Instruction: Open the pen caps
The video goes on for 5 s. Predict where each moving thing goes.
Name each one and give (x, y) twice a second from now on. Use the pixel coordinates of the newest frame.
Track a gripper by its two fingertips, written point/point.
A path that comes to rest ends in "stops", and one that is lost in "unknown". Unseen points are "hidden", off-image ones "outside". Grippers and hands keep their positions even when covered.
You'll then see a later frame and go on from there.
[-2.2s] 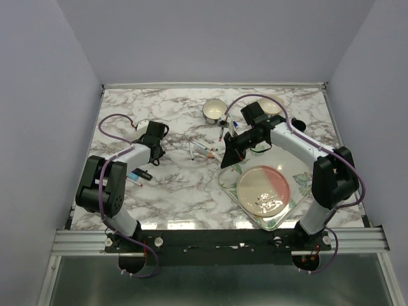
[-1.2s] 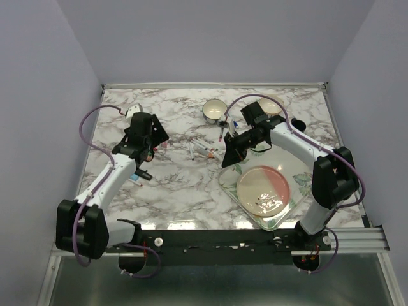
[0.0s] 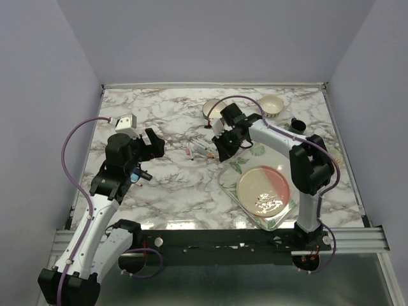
white pen body: (217, 154) (214, 151) (210, 148) stops
robot's left gripper: (142, 143)/(163, 140) (142, 143)/(162, 140) (142, 143)/(162, 140) (142, 143)/(162, 140) (141, 143)/(162, 140) (145, 144)/(165, 141) (155, 149)/(173, 147) (169, 161)/(184, 159) (178, 150)/(188, 149) (181, 150)/(188, 150) (182, 152)/(187, 152)
robot's right gripper: (222, 159)/(223, 158) (221, 155)/(222, 154) (214, 152)/(215, 151) (211, 150)/(212, 148) (210, 152)/(213, 149) (214, 151)/(216, 147) (234, 157)/(236, 152) (238, 154)/(240, 150) stops

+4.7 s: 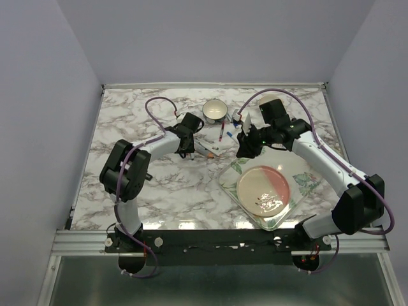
robot's left gripper: (182, 151)/(188, 150) (182, 152)/(185, 152) (160, 155)/(161, 154) (154, 153)/(159, 152) (151, 136)/(170, 133) (149, 146)/(170, 146) stops
robot's right gripper: (237, 155)/(239, 151) (237, 155)/(238, 151) (236, 156)/(238, 151) (236, 156)/(238, 151) (238, 156)/(240, 152) (237, 154)/(244, 144) (238, 127)/(246, 119) (237, 137)/(243, 131) (237, 143)/(240, 140) (238, 142)/(238, 142) (240, 141)/(240, 141)

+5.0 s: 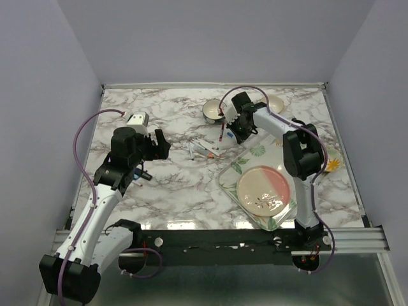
white marker with light blue tip: (237, 141) (234, 141) (228, 147) (223, 157) (223, 159) (222, 160) (222, 160) (222, 160) (222, 159) (220, 164) (219, 168)
light blue pen cap: (229, 134) (226, 134) (219, 139) (215, 146) (213, 148) (213, 149) (214, 149) (214, 149) (215, 149) (186, 139) (162, 131)
robot's left gripper: (149, 143)/(169, 144) (151, 143)/(171, 144) (161, 145)/(178, 145) (183, 154)/(194, 151) (193, 151)/(205, 147) (203, 148)/(214, 144) (211, 146)/(216, 144) (215, 143)/(216, 143) (218, 142)/(218, 142) (189, 129)/(190, 129) (159, 135)/(160, 135)
robot's right gripper: (240, 141)/(240, 141) (239, 135)/(239, 135) (229, 149)/(229, 149) (223, 158)/(223, 158) (222, 159)/(222, 159) (222, 160)/(222, 160) (222, 160)/(222, 160) (221, 160)/(222, 159) (220, 163)/(220, 160) (214, 164)/(214, 164) (215, 169)/(215, 169)

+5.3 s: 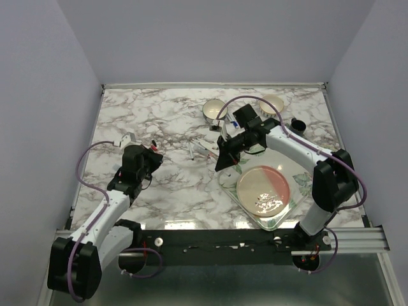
white marker with light blue tip: (221, 166) (221, 166) (221, 166) (221, 166) (221, 165) (213, 160) (203, 155) (200, 158) stops
thin white pen with green tip: (191, 151) (191, 151) (191, 151) (191, 151) (191, 151) (191, 151) (191, 151) (180, 150) (166, 149) stops
robot's left gripper: (160, 155)/(160, 155) (159, 160)/(159, 160) (154, 157)/(154, 156) (150, 156)/(154, 154) (146, 148)/(161, 140) (139, 139)/(158, 136) (137, 145)/(157, 144) (136, 145)/(155, 144) (137, 145)/(157, 144) (154, 152)/(163, 150) (166, 141)/(172, 140)
robot's right gripper: (216, 168)/(216, 168) (217, 168)/(217, 168) (217, 168)/(217, 168) (217, 168)/(217, 168) (219, 166)/(219, 166) (207, 161)/(207, 161) (199, 156)/(201, 154) (200, 160)/(202, 157) (199, 150)/(201, 147) (208, 148)/(210, 144) (221, 141)/(223, 137)

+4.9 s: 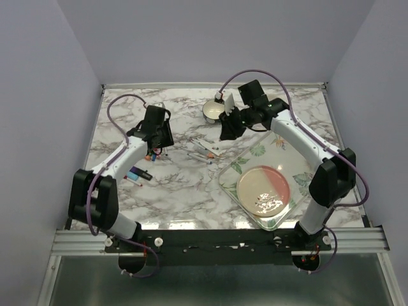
thin white pen with green tip: (164, 148) (163, 148) (164, 148) (170, 149) (176, 149) (185, 151) stops
robot's left gripper: (166, 142)/(172, 141) (162, 143)/(167, 142) (159, 145)/(164, 145) (162, 148)/(165, 147) (170, 149)/(170, 149) (186, 151)/(187, 151) (184, 149)/(189, 148) (175, 144)/(187, 142) (155, 129)/(175, 130) (150, 129)/(171, 131) (150, 129)/(171, 131)
robot's right gripper: (221, 139)/(223, 136) (222, 141)/(224, 139) (222, 142)/(224, 139) (223, 141)/(224, 139) (223, 141)/(225, 138) (224, 141)/(226, 138) (228, 138)/(230, 135) (234, 132)/(237, 130) (234, 122)/(239, 118) (234, 126)/(239, 122) (237, 126)/(239, 124)

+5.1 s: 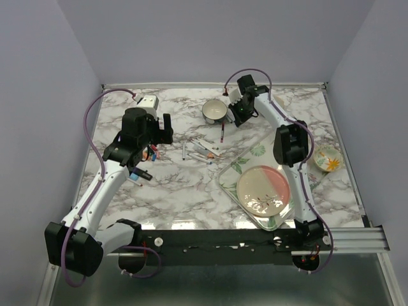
white marker with dark blue tip: (231, 119) (236, 117) (228, 136) (222, 147) (220, 149) (204, 138) (180, 120) hidden (131, 150) stops
dark blue pen cap: hidden hidden (235, 151) (230, 157) (229, 160) (224, 165) (212, 169) (192, 162) (168, 156) hidden hidden
robot's left gripper: (151, 128)/(172, 130) (159, 128)/(178, 130) (188, 149)/(200, 151) (206, 155)/(217, 159) (211, 144)/(221, 144) (221, 140)/(221, 140) (167, 106)/(167, 106) (139, 131)/(139, 131) (128, 142)/(128, 142) (128, 141)/(128, 141) (134, 142)/(134, 142)
robot's right gripper: (238, 125)/(238, 125) (245, 123)/(245, 123) (240, 143)/(240, 143) (233, 158)/(233, 158) (230, 161)/(230, 161) (229, 163)/(229, 163) (220, 172)/(220, 172) (200, 165)/(200, 165) (164, 157)/(165, 157) (159, 156)/(162, 156) (158, 157)/(163, 155)

